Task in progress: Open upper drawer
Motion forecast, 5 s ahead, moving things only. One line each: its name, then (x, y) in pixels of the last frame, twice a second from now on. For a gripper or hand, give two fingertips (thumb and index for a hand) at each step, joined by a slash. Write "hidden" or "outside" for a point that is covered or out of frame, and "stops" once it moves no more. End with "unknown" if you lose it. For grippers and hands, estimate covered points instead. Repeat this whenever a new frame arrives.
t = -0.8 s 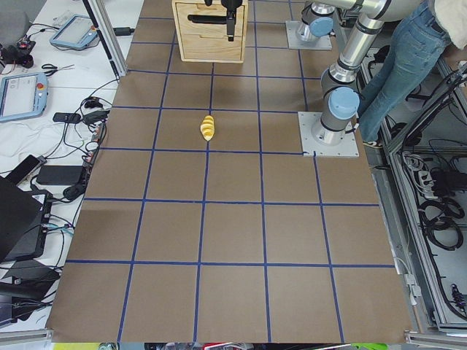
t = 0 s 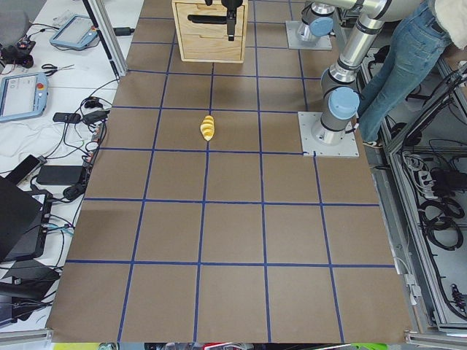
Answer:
wooden drawer with black handle: (209, 16) (209, 16) (209, 16) (209, 16) (209, 16) (209, 16) (209, 16) (209, 19) (209, 26) (209, 33) (209, 37)
black robot gripper: (231, 42)/(231, 39) (231, 42)/(231, 39) (227, 42)/(227, 39) (222, 41)/(222, 39) (214, 38)/(214, 35) (206, 36)/(206, 33) (204, 39)/(204, 37) (199, 47)/(199, 44) (196, 58)/(196, 55) (198, 63)/(198, 60) (209, 57)/(209, 54)
human hand: outside outside outside outside outside (413, 55)/(419, 63) (420, 82)/(420, 90) outside outside outside outside

